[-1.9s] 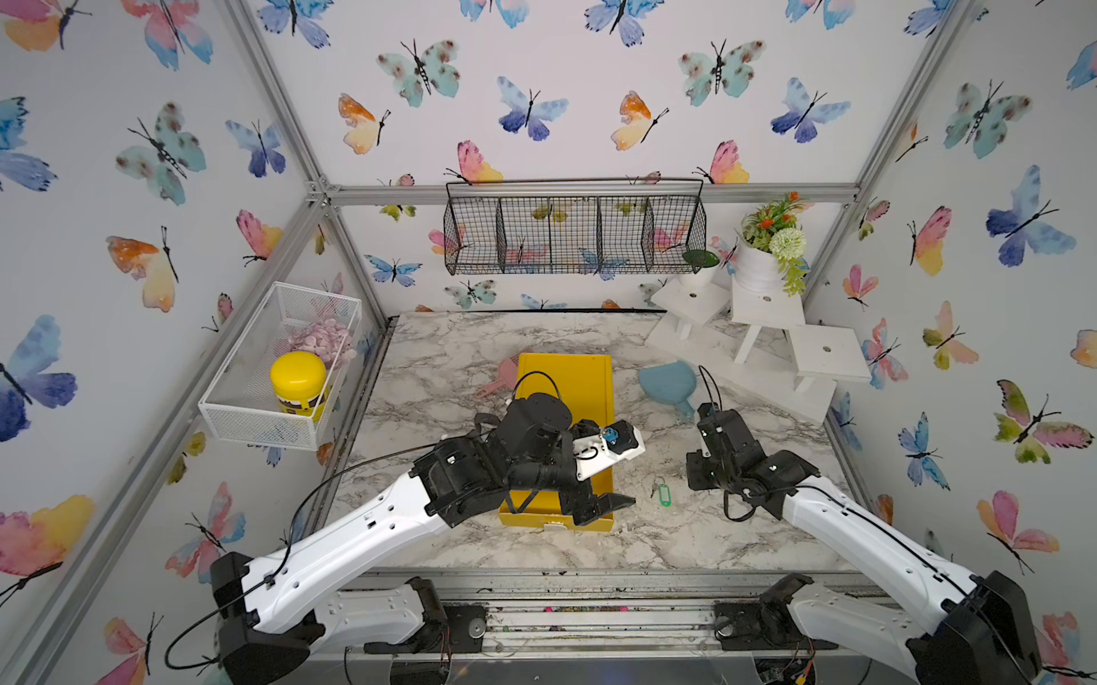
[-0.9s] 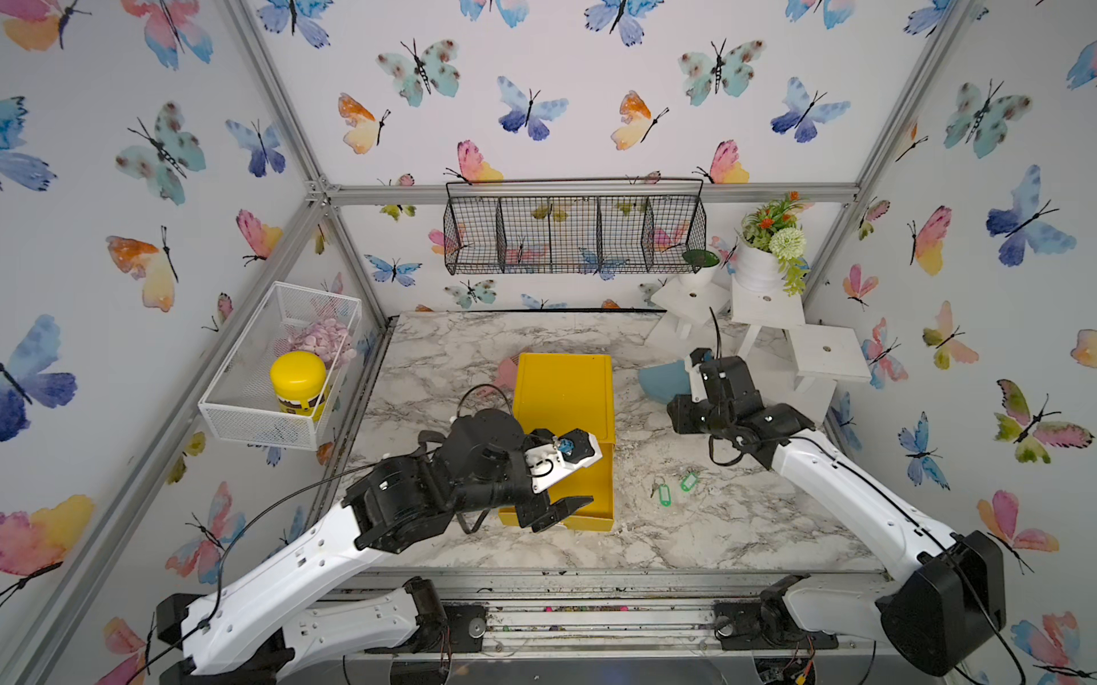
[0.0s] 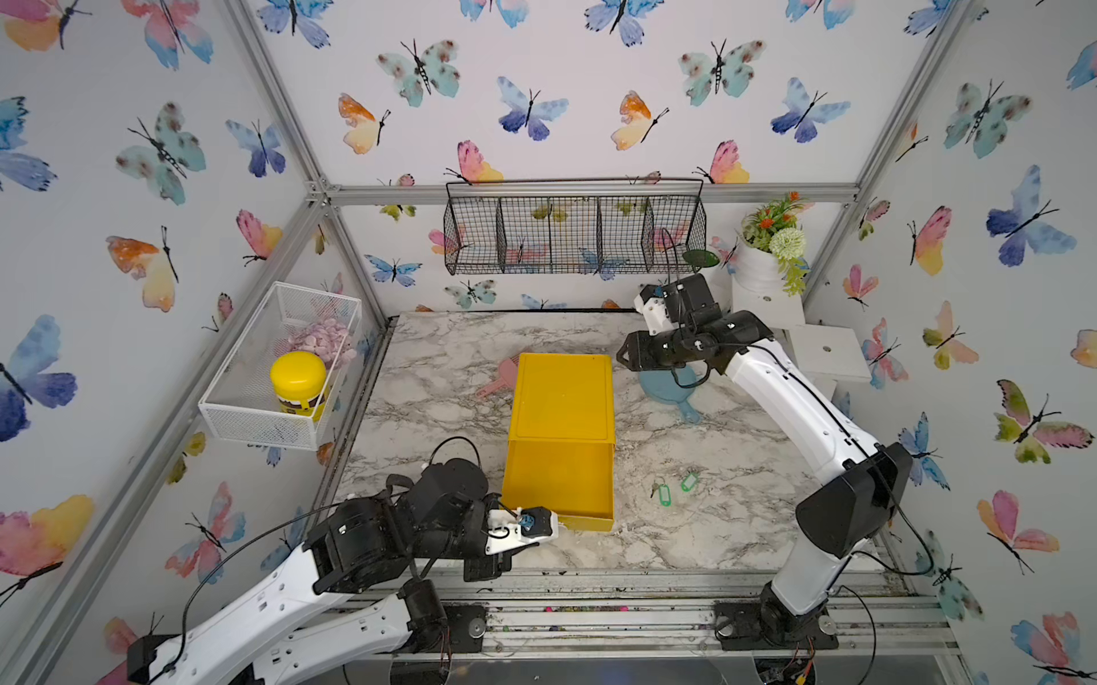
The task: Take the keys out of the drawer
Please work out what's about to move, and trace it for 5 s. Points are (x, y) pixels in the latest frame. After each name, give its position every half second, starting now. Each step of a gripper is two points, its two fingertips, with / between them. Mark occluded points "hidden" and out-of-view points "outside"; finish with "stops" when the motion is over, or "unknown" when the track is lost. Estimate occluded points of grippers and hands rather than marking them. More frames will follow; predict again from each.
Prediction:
yellow drawer: (559, 485) (559, 483) (561, 470) (562, 443) (562, 426) (562, 418) stops
robot's left gripper: (537, 539)/(537, 546) (546, 530)/(546, 540) (548, 513)/(549, 522) (552, 487)/(555, 496) (554, 467)/(559, 478) (549, 457)/(555, 469) (542, 466)/(552, 492) (555, 476)/(560, 498) (561, 477)/(564, 494) (561, 474)/(564, 488) (562, 466)/(566, 482)
robot's right gripper: (617, 357)/(635, 357) (609, 366)/(626, 369) (602, 374)/(616, 377) (597, 381)/(610, 383) stops

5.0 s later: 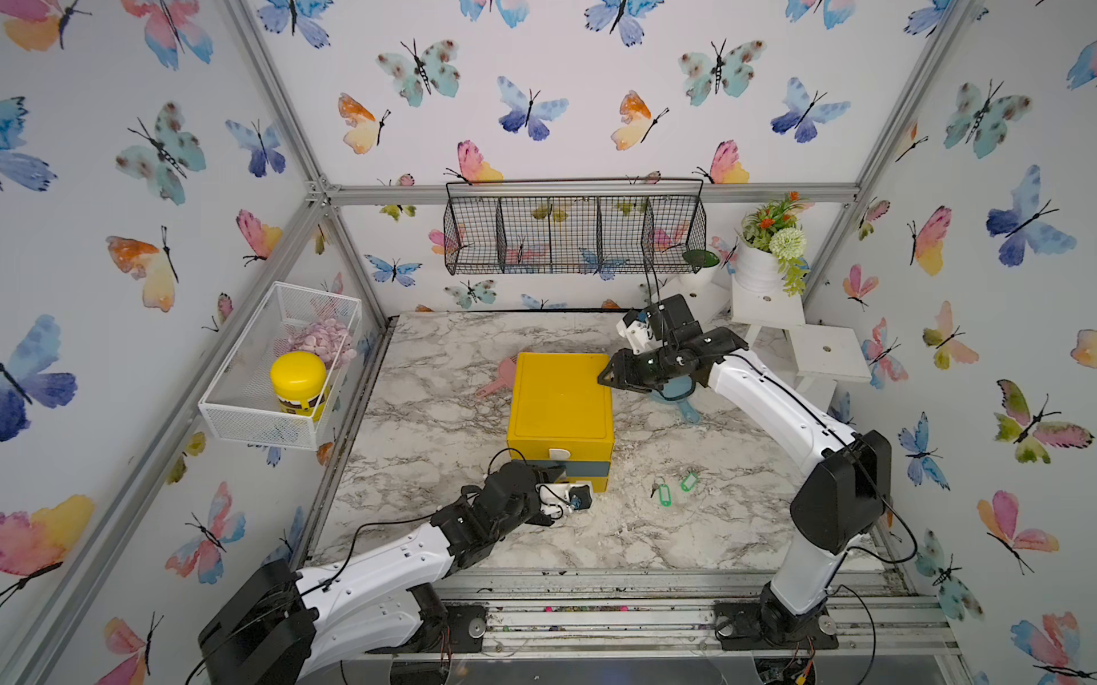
teal drawer: (560, 435) (560, 435) (560, 435) (560, 443) (560, 463) (562, 488) (564, 507) stops
robot's left gripper: (561, 466)/(565, 482) (559, 468)/(562, 479) (560, 470)/(561, 474) (558, 475)/(558, 477) (561, 508)/(561, 510) (567, 542)/(567, 544) (567, 558)/(567, 561) (569, 559)/(569, 561) (563, 557)/(563, 559) (563, 556)/(563, 563) (564, 548)/(564, 567)

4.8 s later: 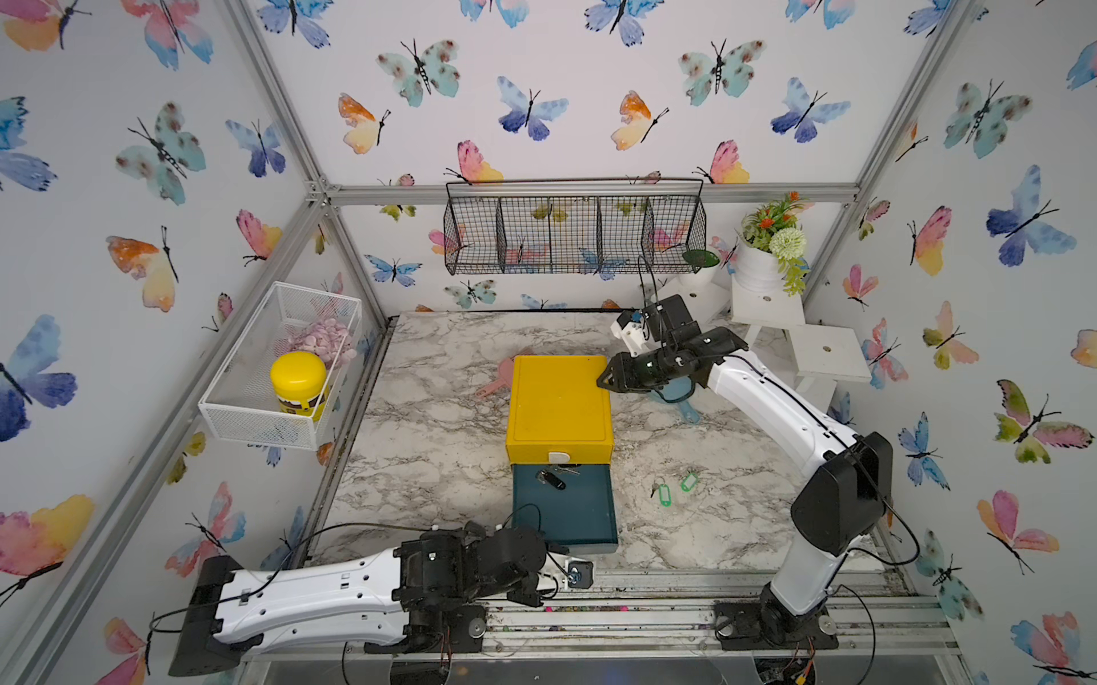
robot's left gripper: (565, 550)/(565, 566) (565, 533)/(567, 559) (509, 408)/(541, 431) (472, 374)/(500, 369) (471, 419)/(498, 410) (484, 449)/(510, 444) (490, 460)/(515, 460) (484, 471)/(511, 471) stops
robot's right gripper: (596, 385)/(607, 385) (598, 378)/(610, 379) (604, 332)/(617, 329) (557, 427)/(568, 409) (556, 498)/(563, 476) (550, 494)/(558, 469) (550, 496)/(557, 474) (547, 499)/(553, 481) (552, 491)/(557, 476) (552, 490)/(556, 480) (558, 478)/(560, 475)

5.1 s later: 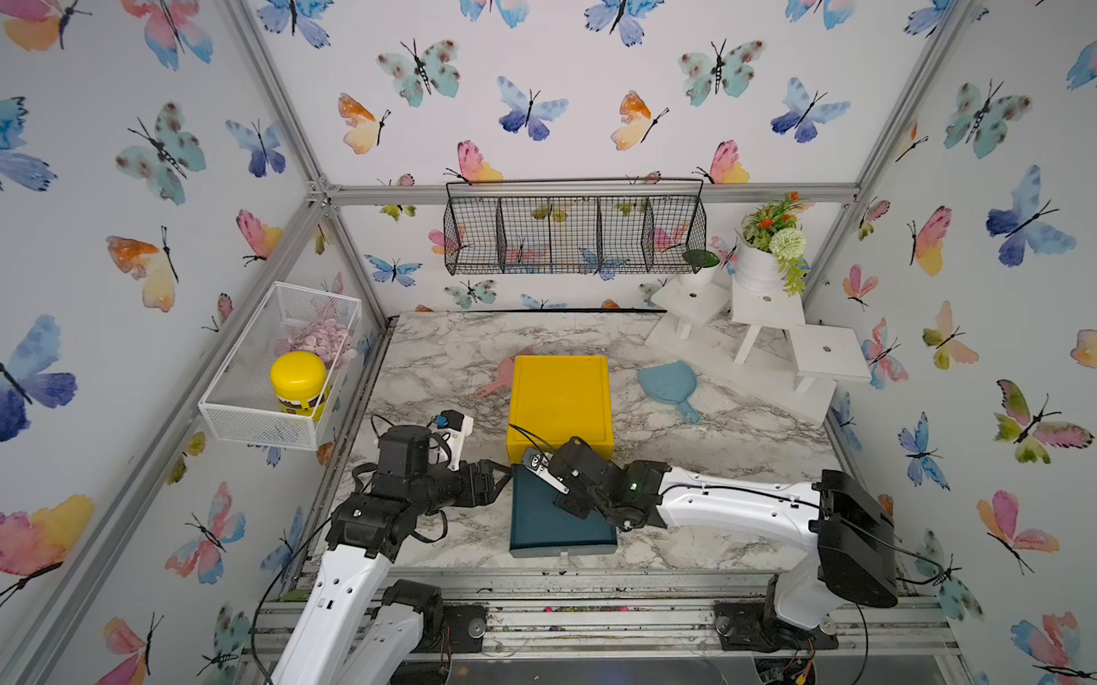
key with black tag: hidden hidden hidden (566, 456) (623, 459) (699, 464) hidden (708, 495) hidden hidden hidden
robot's left gripper: (484, 472)/(512, 472) (484, 472)/(512, 472) (483, 454)/(511, 456) (485, 420)/(513, 426) (511, 397)/(537, 408) (593, 385)/(616, 408) (632, 405)/(654, 429) (639, 418)/(663, 442) (628, 422)/(653, 445) (620, 414)/(645, 440) (611, 411)/(636, 437)
robot's right gripper: (559, 474)/(560, 472) (549, 478)/(550, 476) (536, 474)/(537, 472) (554, 455)/(555, 453) (634, 448)/(635, 447) (731, 476)/(733, 477) (738, 501)/(739, 502) (720, 524)/(721, 524) (680, 496)/(681, 496) (678, 464)/(679, 464) (664, 444)/(671, 445)

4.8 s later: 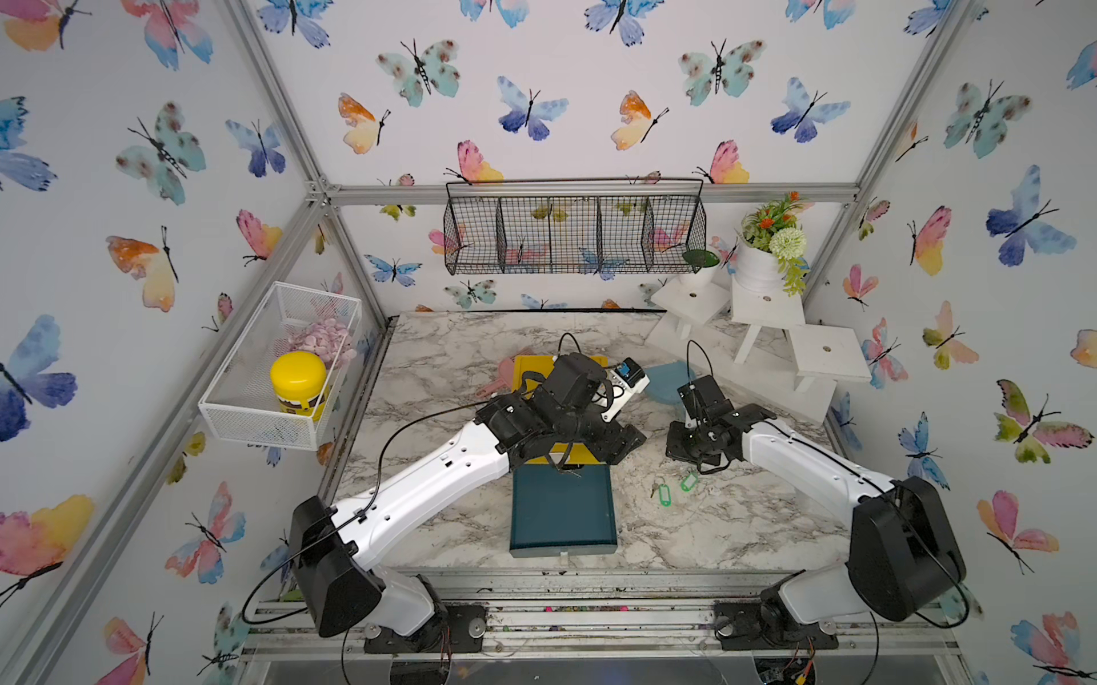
robot's left gripper: (617, 412)/(642, 438) (596, 408)/(622, 436) (553, 435)/(576, 471) (522, 464)/(537, 507) (506, 491)/(515, 536) stops
robot's right gripper: (674, 451)/(675, 451) (657, 434)/(672, 436) (649, 389)/(657, 387) (567, 453)/(568, 452) (560, 463)/(561, 462) (559, 464)/(559, 463) (561, 469)/(561, 468) (568, 462)/(568, 461) (573, 466)/(573, 465) (560, 480)/(560, 479) (555, 491)/(556, 486)

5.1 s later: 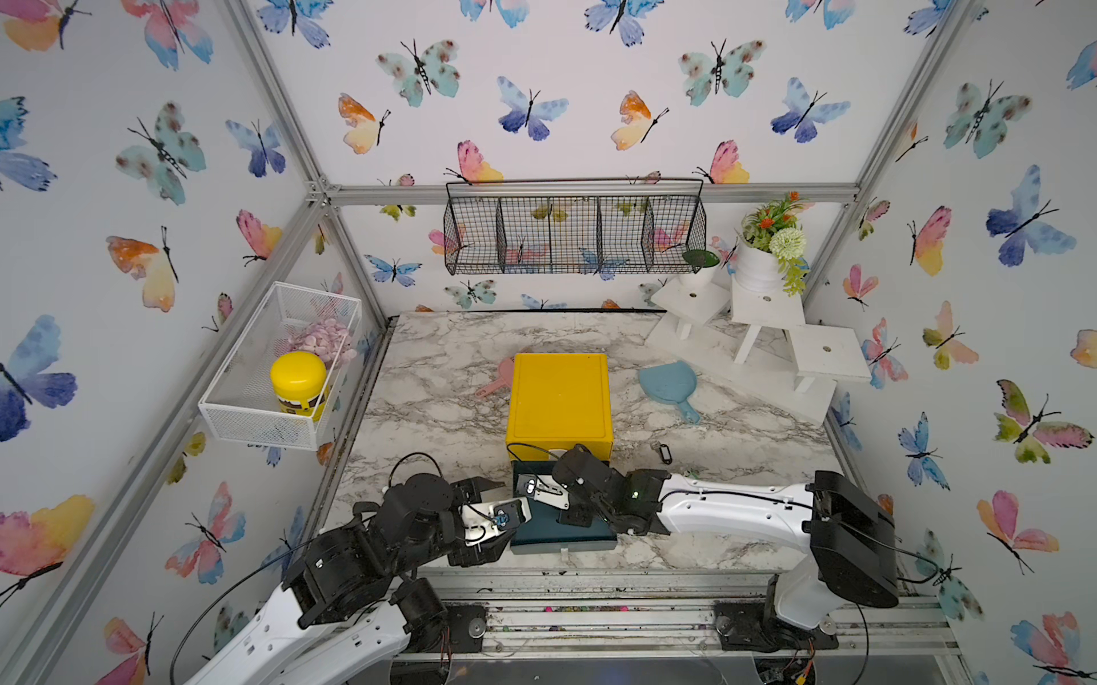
robot's left gripper: (503, 486)/(513, 531) (500, 486)/(511, 532) (500, 486)/(511, 532) (502, 486)/(512, 532) (524, 460)/(533, 507) (550, 437)/(560, 485) (576, 429)/(585, 477) (611, 422)/(620, 468) (631, 426)/(638, 471) (641, 424)/(649, 468) (658, 430)/(665, 474)
robot's right gripper: (551, 492)/(552, 483) (540, 490)/(544, 476) (544, 488)/(545, 484) (541, 473)/(542, 472) (535, 451)/(535, 450) (557, 441)/(558, 440) (604, 415)/(605, 415) (671, 407)/(672, 406) (671, 439)/(672, 439) (677, 450)/(678, 450) (679, 458)/(682, 458)

